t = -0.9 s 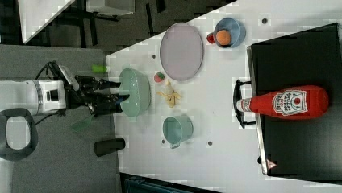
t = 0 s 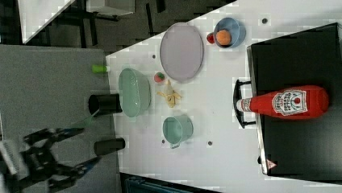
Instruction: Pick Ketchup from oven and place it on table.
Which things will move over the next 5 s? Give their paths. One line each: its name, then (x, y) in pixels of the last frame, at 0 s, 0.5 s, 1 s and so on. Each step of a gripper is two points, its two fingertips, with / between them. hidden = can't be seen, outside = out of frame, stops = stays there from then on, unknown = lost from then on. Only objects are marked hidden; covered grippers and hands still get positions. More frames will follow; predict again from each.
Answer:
red ketchup bottle: (286, 103) (286, 103) (286, 103) (286, 102) (285, 96) (291, 92) (293, 94) (278, 104) (226, 98) (175, 92) (141, 91)
black robot gripper: (84, 130)/(100, 158) (145, 109)/(158, 143) (206, 88)/(216, 128) (261, 70)/(269, 114) (279, 75)/(282, 112) (288, 75)/(289, 107) (288, 80)/(288, 108) (274, 92)/(274, 116) (221, 88)/(225, 109) (169, 84)/(175, 101) (135, 85)/(143, 98)

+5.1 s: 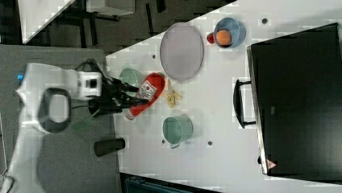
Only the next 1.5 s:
red ketchup bottle: (146, 95) (171, 99) (197, 103) (211, 106)
black robot gripper: (141, 90)/(149, 101) (163, 92)/(172, 106) (186, 94)/(195, 111) (198, 95)/(208, 114)

